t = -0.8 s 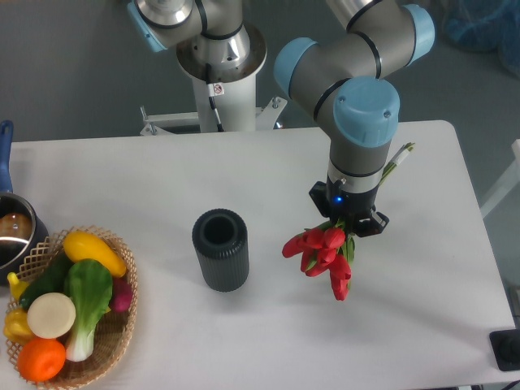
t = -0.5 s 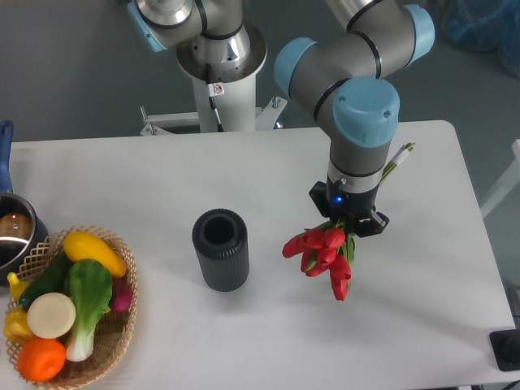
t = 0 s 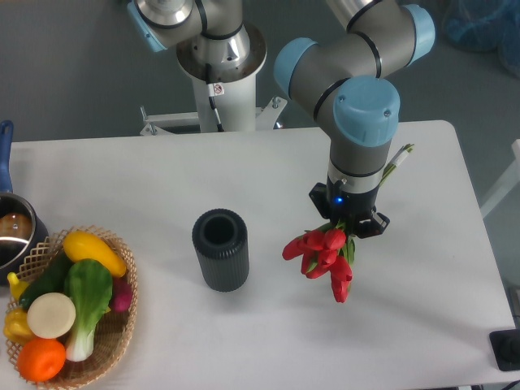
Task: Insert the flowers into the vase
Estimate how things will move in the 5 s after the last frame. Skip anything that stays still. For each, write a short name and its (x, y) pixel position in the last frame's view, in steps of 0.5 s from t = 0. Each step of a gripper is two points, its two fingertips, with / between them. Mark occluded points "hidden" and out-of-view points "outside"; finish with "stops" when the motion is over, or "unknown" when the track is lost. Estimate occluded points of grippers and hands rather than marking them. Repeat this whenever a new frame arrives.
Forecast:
red tulip bouquet: (336, 236) (328, 262) (309, 291) (300, 266) (291, 242) (238, 200) (195, 170) (177, 166) (178, 168) (181, 174) (180, 183)
gripper: (345, 236)/(342, 234) (341, 257)/(339, 256) (320, 279)/(320, 279) (307, 279)/(305, 279) (300, 244)/(297, 243) (251, 207)/(249, 206) (198, 181)/(196, 179) (180, 179)/(178, 177) (186, 186)/(184, 184) (189, 191)/(186, 188) (189, 199)/(186, 196)

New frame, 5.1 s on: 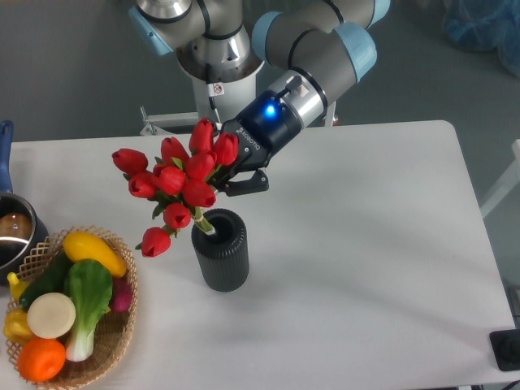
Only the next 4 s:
red tulip bouquet: (180, 184) (188, 196) (196, 208) (208, 222) (220, 237) (226, 229) (232, 224) (231, 223) (229, 222)
dark gray ribbed vase: (221, 250) (221, 250) (221, 250) (224, 250) (234, 253) (239, 252) stops
gripper: (188, 200)/(185, 197) (191, 210)/(188, 206) (198, 221)/(194, 216) (219, 231)/(211, 223) (237, 245)/(213, 222) (248, 246)/(210, 210) (268, 238)/(227, 204) (306, 222)/(263, 197) (360, 199)/(313, 183)

